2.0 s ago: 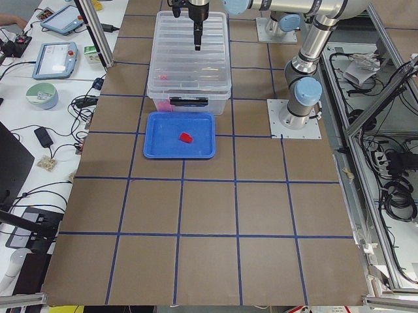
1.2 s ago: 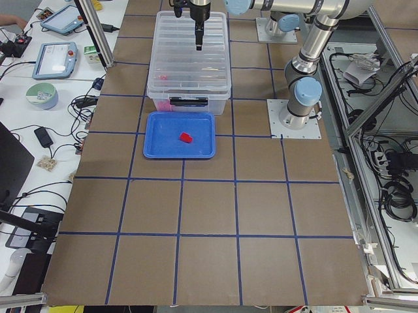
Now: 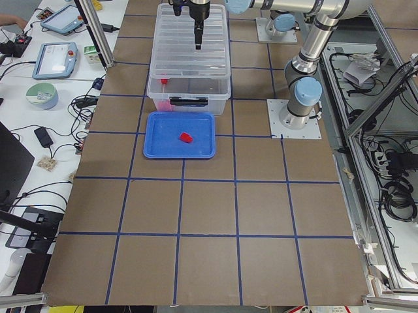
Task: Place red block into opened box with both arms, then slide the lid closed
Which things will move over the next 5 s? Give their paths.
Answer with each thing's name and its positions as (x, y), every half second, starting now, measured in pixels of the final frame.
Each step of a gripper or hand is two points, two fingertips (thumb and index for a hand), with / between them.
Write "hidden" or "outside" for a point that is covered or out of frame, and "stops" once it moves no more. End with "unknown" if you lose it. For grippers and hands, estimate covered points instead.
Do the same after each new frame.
red block: (186, 138) (186, 138) (186, 138) (186, 138) (186, 138) (186, 137) (187, 137) (185, 130) (183, 120) (186, 109) (192, 99)
clear ribbed plastic lid: (191, 40) (191, 36) (191, 31) stops
human hand: (22, 29)/(27, 29) (22, 29)/(27, 29) (22, 29)/(27, 29) (22, 29)/(27, 29) (22, 29)/(27, 29) (21, 31)/(25, 31) (17, 37)/(22, 36) (13, 40)/(17, 39) (8, 42)/(12, 41) (9, 41)/(13, 40) (12, 39)/(18, 38)
robot's left gripper: (198, 50)/(199, 36) (197, 56)/(198, 42) (193, 94)/(196, 78) (187, 132)/(193, 116) (185, 146)/(192, 130) (185, 148)/(190, 132) (183, 142)/(189, 128) (183, 140)/(185, 135) (179, 132)/(181, 126) (179, 97)/(181, 91) (191, 85)/(191, 80)
robot's right gripper: (190, 10)/outside (191, 3)/outside (192, 1)/outside outside outside outside stops

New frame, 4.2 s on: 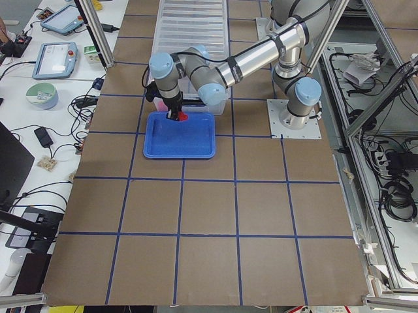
red block: (182, 116) (188, 106) (194, 95) (199, 87) (200, 92) (200, 94) hidden hidden hidden hidden hidden
clear ribbed plastic lid: (191, 29) (191, 29) (191, 29) (191, 29) (191, 29) (191, 29) (191, 29) (191, 29) (191, 31) (191, 38) (190, 46)
human hand: (7, 42)/(10, 42) (10, 41)/(15, 39) (13, 39)/(20, 37) (16, 37)/(24, 35) stops
robot's left gripper: (178, 122)/(180, 116) (183, 88)/(185, 82) (192, 88)/(192, 83) (197, 93)/(197, 88) (198, 97)/(198, 92) (198, 99)/(198, 94) (198, 100)/(198, 95) (197, 102)/(197, 92) (192, 88)/(193, 75) (196, 66)/(196, 52) (201, 57)/(201, 44)
robot's right gripper: outside outside outside outside outside outside outside outside outside (201, 3)/outside (199, 11)/(199, 4)

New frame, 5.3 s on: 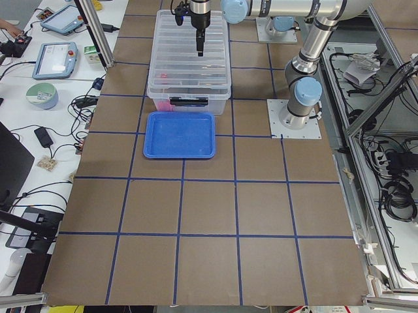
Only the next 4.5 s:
robot's right gripper: (198, 16)/(198, 8) (196, 15)/(196, 7) outside outside stops

